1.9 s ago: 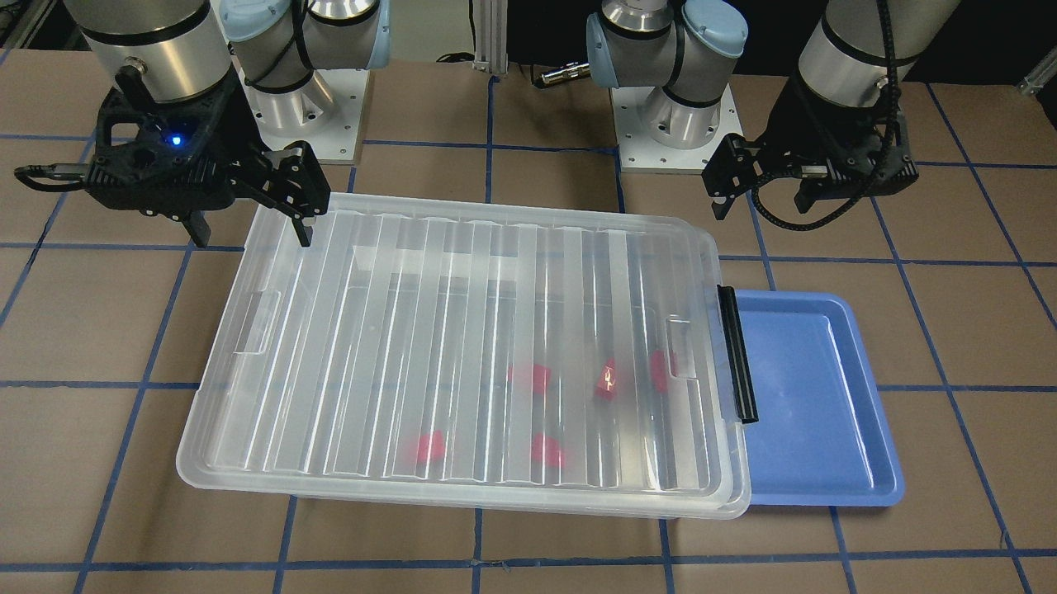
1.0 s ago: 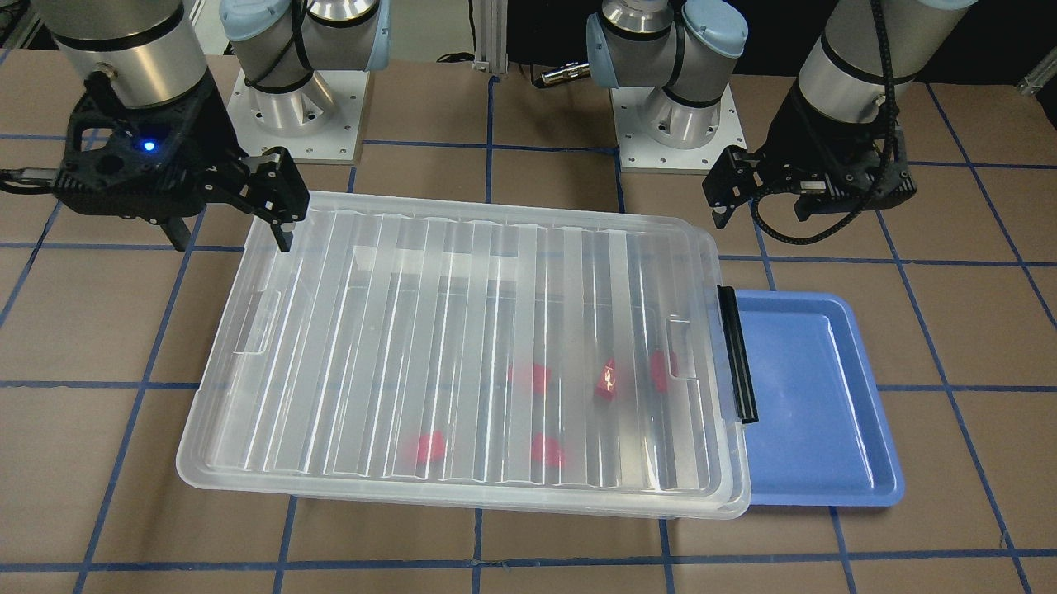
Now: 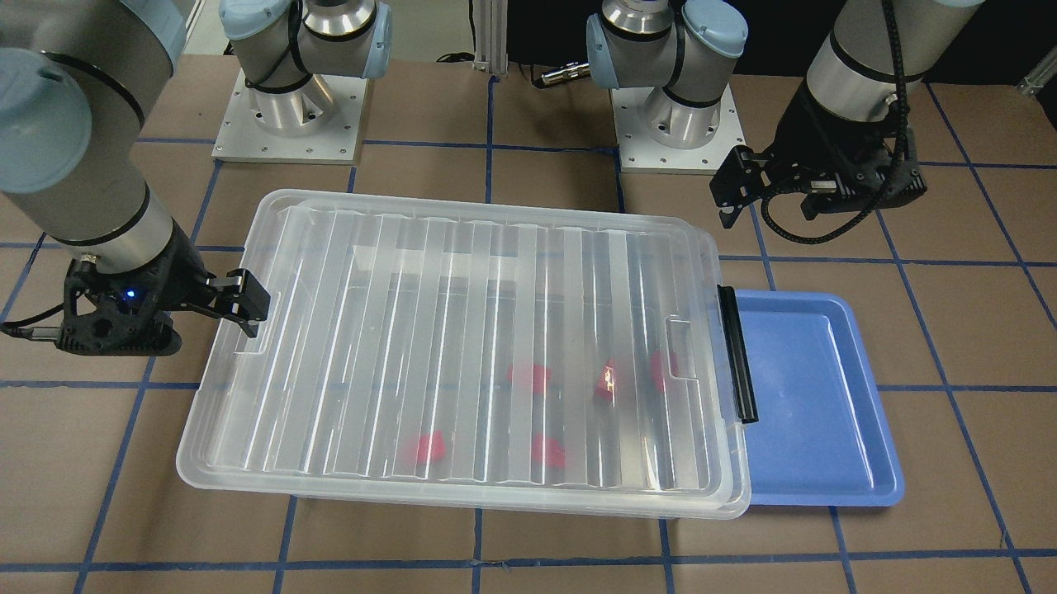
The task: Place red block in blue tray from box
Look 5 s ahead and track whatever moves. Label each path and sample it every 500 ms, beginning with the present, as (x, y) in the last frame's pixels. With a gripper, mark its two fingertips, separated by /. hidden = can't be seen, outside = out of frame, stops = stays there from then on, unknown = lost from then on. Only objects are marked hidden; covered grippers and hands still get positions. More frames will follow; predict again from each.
clear plastic box lid: (476, 346) (473, 346) (468, 346) (438, 345) (401, 343) (367, 340) (337, 338) (306, 335) (276, 332) (267, 330) (261, 328)
robot's left gripper: (799, 218)/(727, 223) (798, 217)/(726, 223) (799, 218)/(726, 224) (800, 219)/(728, 224) (803, 220)/(730, 226) (810, 230)/(735, 235) (797, 238)/(724, 241) (789, 259)/(714, 253) (729, 295)/(655, 275) (692, 328)/(627, 301) (668, 351)/(608, 323)
robot's right gripper: (253, 332)/(174, 333) (240, 346)/(164, 345) (232, 343)/(158, 341) (208, 343)/(133, 343) (173, 342)/(96, 345) (133, 340)/(54, 345) (91, 336)/(11, 342) (54, 327)/outside (39, 324)/outside (23, 319)/outside (16, 319)/outside

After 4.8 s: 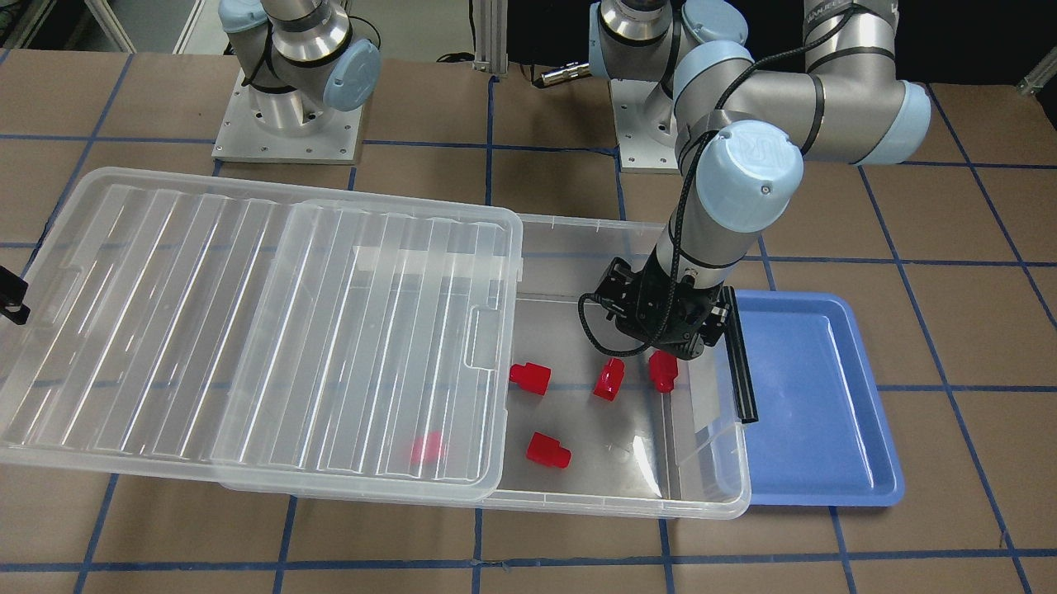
red block: (609, 380) (609, 380) (609, 380) hidden hidden hidden hidden hidden (644, 350) (701, 358) (777, 369)
robot's left gripper: (674, 344)/(612, 317) (657, 361)/(599, 333) (643, 374)/(587, 345) (636, 383)/(583, 353) (633, 389)/(581, 359) (630, 394)/(581, 365) (612, 386)/(597, 377) (621, 386)/(605, 377) (646, 356)/(626, 348) (722, 329)/(699, 324) (839, 343)/(819, 343)
robot's right gripper: (21, 318)/outside (9, 320)/outside (11, 276)/outside (90, 251)/outside (220, 251)/(130, 241) (281, 251)/(196, 237) stops

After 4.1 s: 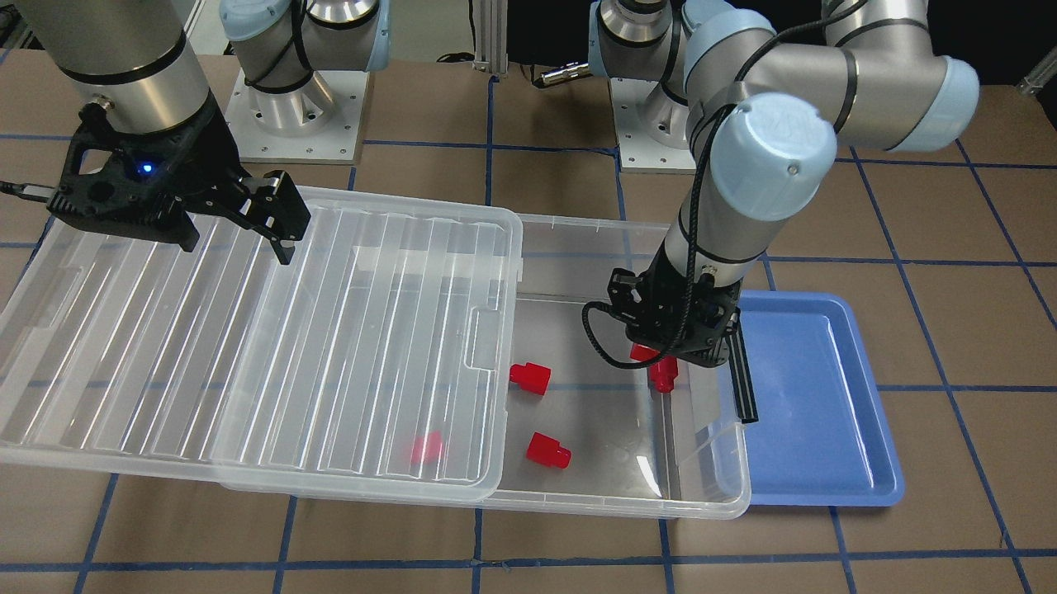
red block: (644, 350) (720, 361) (795, 371) (849, 383) (836, 397) (825, 406) (816, 404) stops
robot's left gripper: (657, 345)/(637, 337) (755, 332)/(733, 329) (850, 347)/(830, 346) (851, 385)/(833, 383) (839, 405)/(822, 404) (823, 410)/(807, 407) (819, 411)/(801, 408) (852, 409)/(800, 407) (904, 375)/(843, 380) (883, 319)/(816, 330) (842, 283)/(768, 289)
robot's right gripper: (286, 256)/(199, 244) (284, 257)/(197, 245) (283, 257)/(195, 246) (282, 257)/(195, 245) (282, 257)/(195, 245) (282, 257)/(195, 245) (282, 257)/(195, 245) (282, 256)/(195, 245) (281, 257)/(194, 246) (203, 263)/(110, 256) (105, 262)/(9, 259)

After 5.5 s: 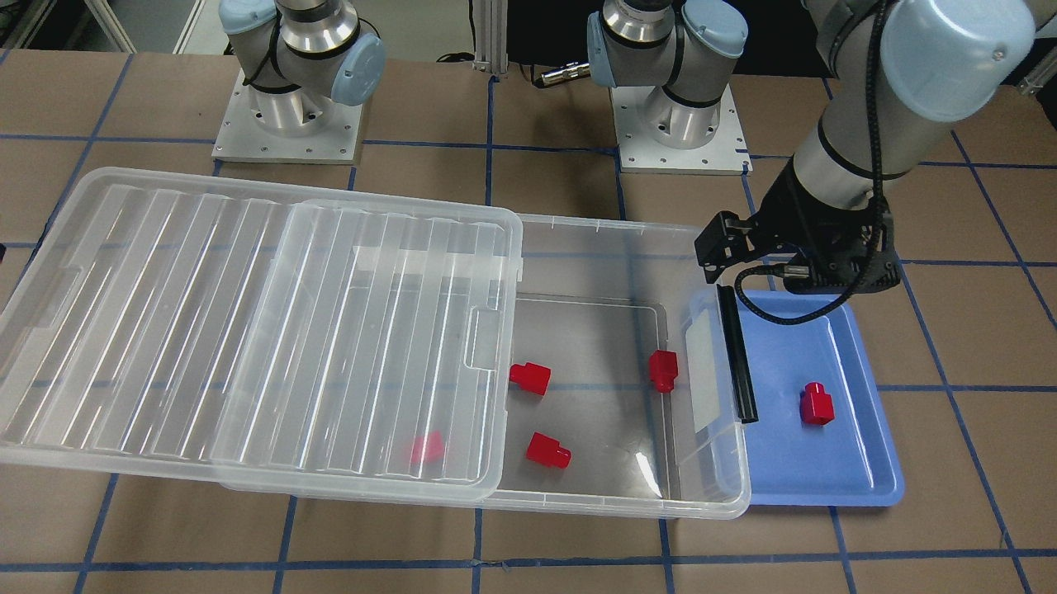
clear plastic box lid: (261, 328) (261, 328) (261, 328) (267, 330) (308, 334) (349, 338) (394, 341) (439, 344) (467, 346) (476, 346) (476, 346)
robot's left gripper: (788, 277)/(715, 278) (767, 274)/(693, 272) (764, 275)/(690, 273) (764, 274)/(690, 272) (764, 276)/(690, 274) (773, 252)/(697, 250) (780, 219)/(703, 218) (780, 202)/(704, 201) (781, 197)/(705, 197) stops
robot's right gripper: (0, 258)/outside outside outside (20, 298)/outside (56, 312)/outside (102, 323)/(30, 333) (149, 331)/(77, 338) (193, 334)/(121, 340) (212, 337)/(140, 341) (185, 344)/(108, 348) (200, 280)/(114, 281)

